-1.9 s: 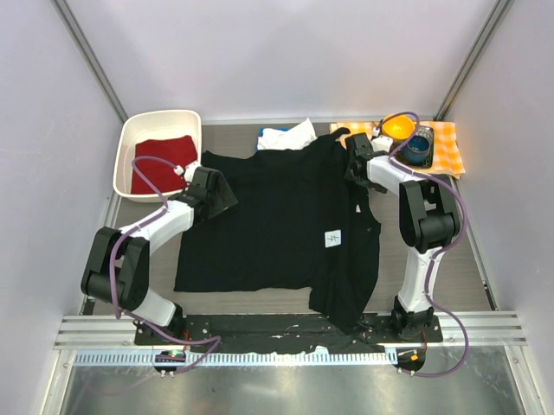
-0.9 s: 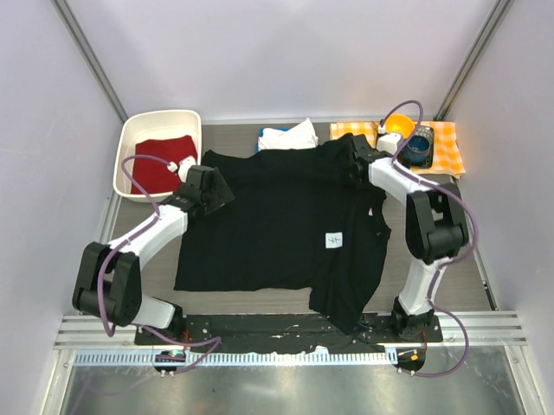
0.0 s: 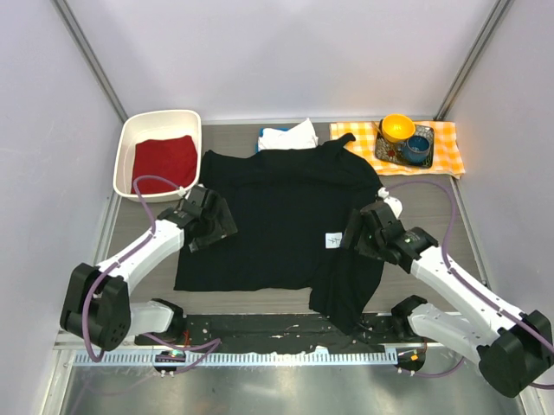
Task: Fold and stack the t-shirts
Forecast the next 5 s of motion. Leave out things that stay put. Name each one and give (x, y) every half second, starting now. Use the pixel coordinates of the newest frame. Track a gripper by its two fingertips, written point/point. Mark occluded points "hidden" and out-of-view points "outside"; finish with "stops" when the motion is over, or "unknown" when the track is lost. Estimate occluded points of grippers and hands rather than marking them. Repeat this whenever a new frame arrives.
black t-shirt: (288, 222) (289, 222) (289, 222) (289, 221) (290, 220) (290, 215) (289, 209) stops
robot's left gripper: (208, 244)/(235, 232) (213, 243)/(239, 232) (218, 227)/(244, 215) (218, 218)/(244, 206) (228, 206)/(253, 195) (226, 196)/(249, 184) (227, 184)/(250, 171) (206, 218)/(232, 204) (183, 258)/(205, 240) (176, 267)/(190, 253) (178, 262)/(185, 254)
robot's right gripper: (343, 241)/(371, 250) (340, 243)/(368, 252) (339, 226)/(368, 232) (342, 212)/(369, 220) (345, 205)/(371, 213) (343, 191)/(368, 200) (352, 183)/(377, 192) (345, 217)/(375, 224) (345, 236)/(374, 243) (342, 241)/(370, 247) (341, 242)/(369, 247)

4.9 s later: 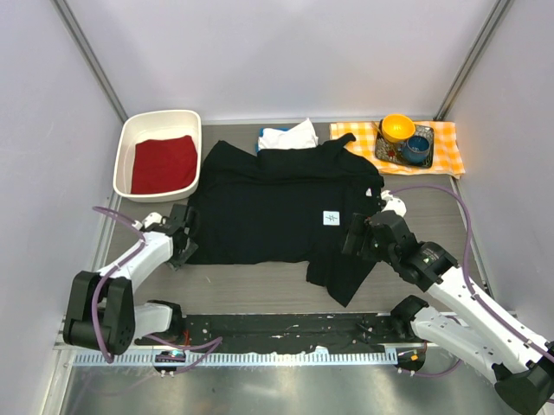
robot's left gripper: (177, 264)/(186, 254) (182, 253)/(182, 253) (188, 243)/(188, 243) (193, 238)/(194, 238) (194, 238)/(195, 237) (194, 237)/(195, 237) (194, 238)/(194, 237) (188, 229)/(188, 229) (180, 236)/(180, 236) (178, 244)/(178, 243) (184, 235)/(184, 235)
robot's right gripper: (341, 242)/(369, 247) (340, 245)/(368, 249) (332, 274)/(358, 278) (333, 299)/(357, 302) (337, 305)/(356, 309) (339, 304)/(349, 307) (335, 298)/(335, 298) (351, 261)/(351, 261) (375, 239)/(375, 239) (396, 242)/(396, 242) (382, 230)/(382, 230)

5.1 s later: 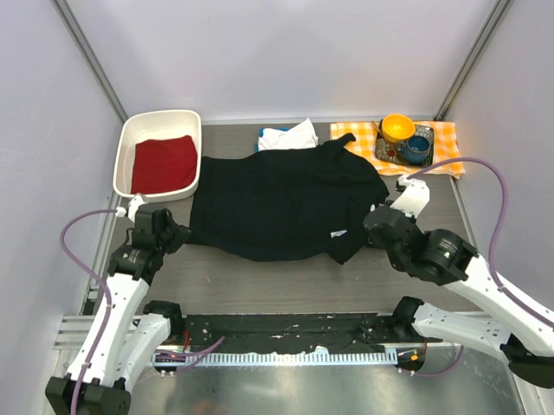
robot's left gripper: (186, 231)/(186, 231) (191, 223)/(191, 223) (195, 217)/(195, 217) (198, 214)/(198, 214) (189, 223)/(207, 201) (209, 219)/(231, 202) (215, 225)/(240, 212) (213, 230)/(238, 219) (204, 253)/(231, 241) (206, 242)/(234, 228) (203, 215)/(231, 200)
robot's right gripper: (376, 223)/(377, 223) (371, 201)/(371, 201) (363, 205)/(363, 205) (357, 193)/(357, 193) (337, 177)/(362, 186) (352, 184)/(382, 193) (358, 221)/(387, 227) (358, 231)/(387, 237) (361, 249)/(390, 257) (347, 240)/(378, 247) (286, 237)/(315, 237)

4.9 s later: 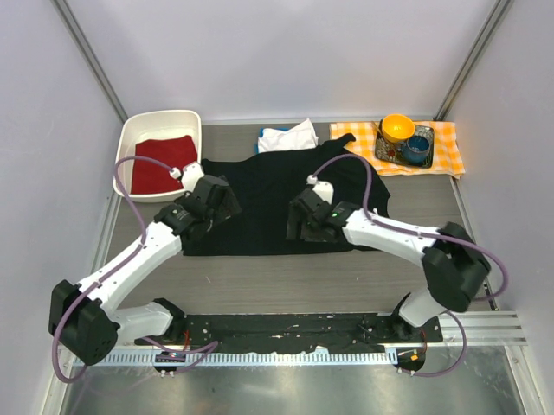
black t-shirt: (289, 203) (289, 203) (288, 203) (286, 227) (287, 252) (288, 259) stops
robot's left gripper: (205, 217)/(233, 203) (193, 213)/(221, 196) (193, 219)/(220, 203) (191, 223)/(218, 206) (188, 231)/(214, 214) (196, 223)/(224, 208) (210, 207)/(237, 194) (209, 213)/(234, 201) (208, 219)/(233, 207) (202, 226)/(227, 213) (202, 228)/(227, 214)
robot's right gripper: (292, 234)/(321, 235) (274, 239)/(302, 237) (274, 247)/(302, 244) (268, 272)/(297, 268) (272, 309)/(302, 302) (291, 246)/(323, 246) (351, 192)/(381, 199) (349, 203)/(376, 206) (351, 207)/(378, 210) (361, 209)/(387, 211) (362, 202)/(390, 206)

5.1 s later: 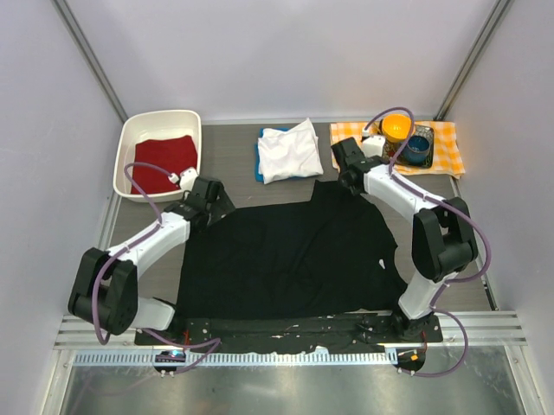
black t-shirt: (290, 258) (290, 258) (290, 258) (290, 258) (290, 258) (290, 258) (290, 257) (290, 256) (290, 257) (290, 264) (289, 272)
robot's left gripper: (202, 221)/(227, 206) (201, 216)/(226, 200) (200, 217)/(225, 201) (200, 217)/(225, 202) (188, 220)/(214, 205) (177, 223)/(200, 209) (184, 223)/(203, 211) (188, 216)/(192, 213) (190, 213)/(190, 213) (188, 214)/(189, 213) (188, 231)/(188, 231)
robot's right gripper: (355, 182)/(383, 190) (358, 175)/(378, 187) (351, 166)/(367, 177) (355, 177)/(357, 178) (355, 177)/(355, 177) (353, 172)/(353, 173) (352, 172)/(352, 172) (352, 173)/(352, 173) (353, 163)/(353, 164) (371, 185)/(372, 185) (381, 226)/(382, 226)

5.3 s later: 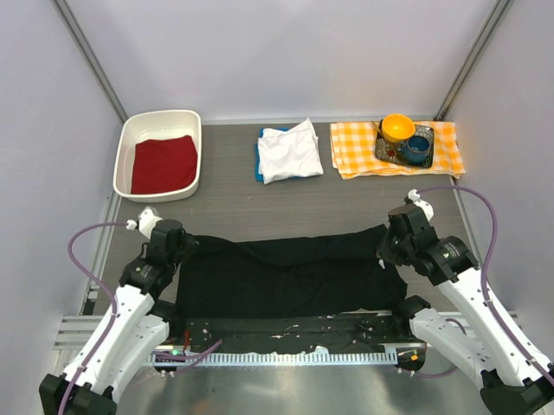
black t-shirt: (289, 276) (290, 278) (291, 279) (291, 280) (291, 270) (293, 246) (294, 233) stops
robot's left gripper: (192, 239)/(192, 239) (190, 255)/(192, 252) (185, 249)/(205, 227) (217, 244)/(239, 227) (221, 243)/(243, 226) (232, 212)/(254, 197) (223, 203)/(246, 188) (215, 205)/(239, 189) (214, 206)/(238, 190) (214, 206)/(238, 190) (215, 210)/(239, 195)
robot's right gripper: (378, 250)/(378, 250) (378, 275)/(380, 276) (355, 249)/(382, 255) (337, 243)/(361, 247) (337, 242)/(360, 246) (334, 214)/(356, 219) (342, 207)/(364, 212) (342, 217)/(360, 220) (342, 219)/(349, 220) (339, 222)/(339, 222) (328, 248)/(357, 245)

